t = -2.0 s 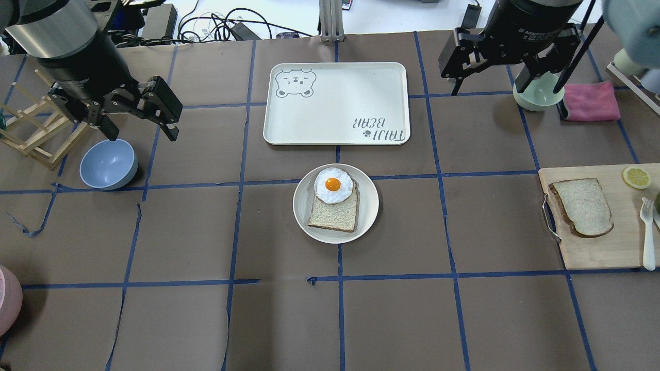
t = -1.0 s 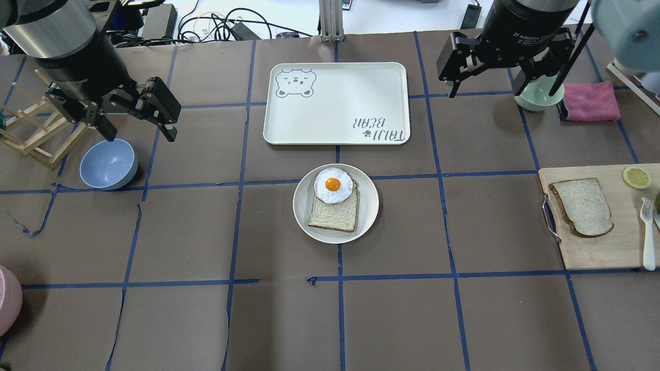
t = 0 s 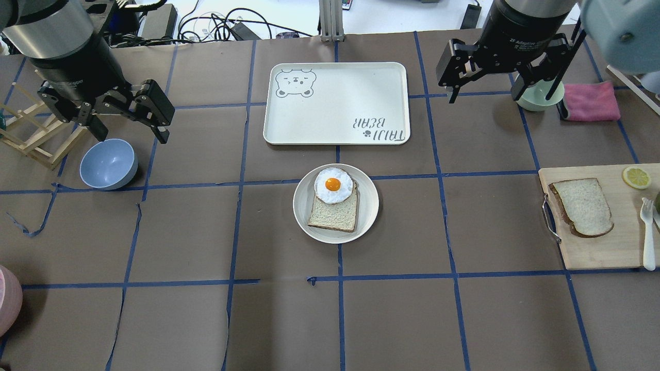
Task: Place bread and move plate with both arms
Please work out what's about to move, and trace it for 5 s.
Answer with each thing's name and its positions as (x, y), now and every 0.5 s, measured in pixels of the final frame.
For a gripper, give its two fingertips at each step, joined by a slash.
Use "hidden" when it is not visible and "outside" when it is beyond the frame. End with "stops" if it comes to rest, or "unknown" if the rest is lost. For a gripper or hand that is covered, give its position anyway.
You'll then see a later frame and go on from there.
robot's right gripper: (451, 99)/(509, 97) (449, 101)/(507, 99) (460, 109)/(516, 108) (517, 151)/(566, 152) (533, 198)/(572, 197) (540, 210)/(571, 205) (548, 214)/(570, 209) (551, 215)/(568, 210) (558, 217)/(576, 212) (565, 218)/(578, 216) (571, 218)/(572, 217)

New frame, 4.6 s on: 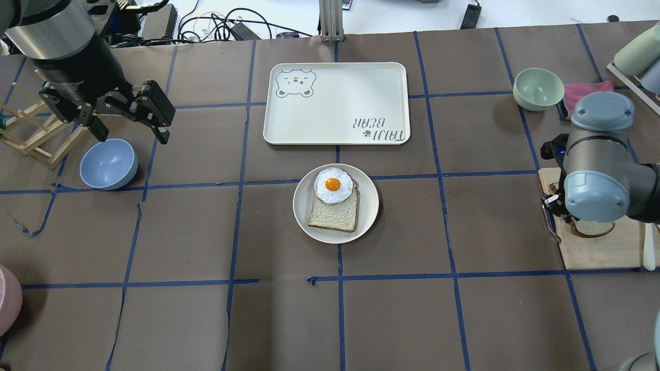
rounded bread slice with dark crust: (582, 207) hidden hidden hidden hidden hidden (341, 177) (338, 188) (337, 193) stops
robot's right gripper: (566, 218)/(576, 216) (571, 217)/(573, 217) (573, 202)/(575, 202) (551, 147)/(553, 147) (454, 118)/(455, 118) (368, 154)/(369, 154) (326, 181)/(327, 181) (325, 196)/(326, 196) (322, 198)/(323, 198) (321, 199)/(322, 199) (313, 192)/(323, 194)

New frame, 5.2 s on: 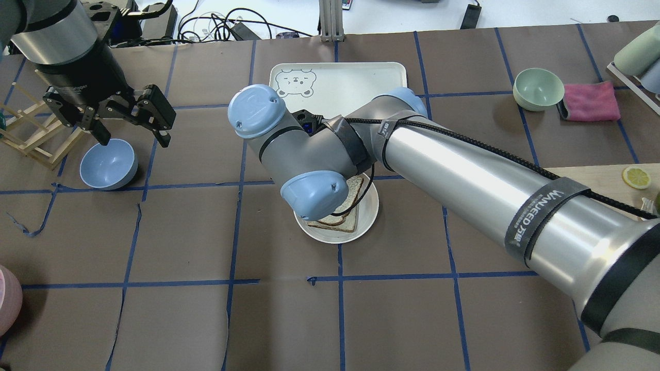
rounded bread slice with dark crust: (334, 195) (334, 195) (334, 195) (334, 195) (334, 195) (334, 194) (333, 192) (333, 189) (335, 184) (340, 169) (339, 152)
round white plate: (335, 203) (335, 203) (335, 203) (335, 203) (335, 203) (335, 203) (335, 200) (335, 198) (339, 193) (342, 179) (341, 161)
square bread slice: (334, 207) (334, 207) (334, 207) (334, 207) (334, 207) (334, 207) (335, 203) (335, 200) (339, 194) (343, 180) (343, 163)
robot's left gripper: (111, 141)/(166, 143) (110, 139)/(165, 141) (124, 130)/(176, 131) (195, 136)/(238, 136) (245, 160)/(276, 159) (267, 177)/(294, 177) (279, 187)/(305, 188) (285, 191)/(304, 192) (299, 188)/(302, 188) (302, 172)/(304, 172) (296, 148)/(298, 148)
robot's right gripper: (309, 191)/(326, 193) (324, 158)/(364, 155) (383, 120)/(429, 112) (405, 117)/(456, 106) (425, 101)/(480, 91) (447, 92)/(502, 83) (461, 92)/(518, 81) (460, 91)/(516, 80) (459, 89)/(515, 78) (460, 88)/(516, 77) (461, 83)/(518, 72)

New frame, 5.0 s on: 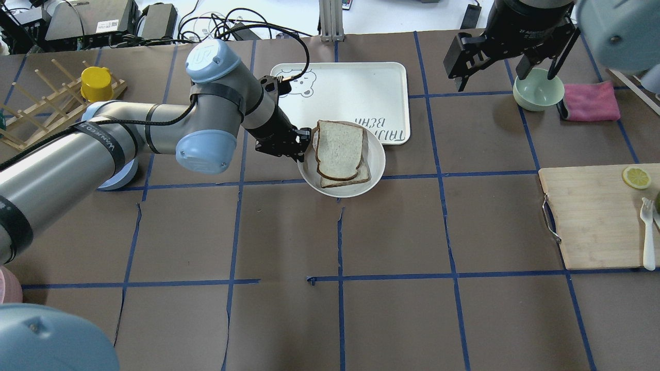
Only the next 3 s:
rounded bread slice with dark crust: (339, 150) (339, 120) (340, 99) (343, 101) stops
round white plate: (341, 160) (340, 130) (339, 109) (342, 110) stops
square bread slice: (343, 162) (340, 132) (339, 111) (342, 111) stops
robot's left gripper: (296, 145)/(297, 145) (297, 111)/(298, 111) (302, 102)/(303, 102) (306, 104)/(307, 104) (295, 100)/(313, 98) (252, 84)/(287, 84) (196, 80)/(240, 82)
robot's right gripper: (461, 82)/(518, 71) (461, 75)/(518, 64) (483, 70)/(542, 59) stops

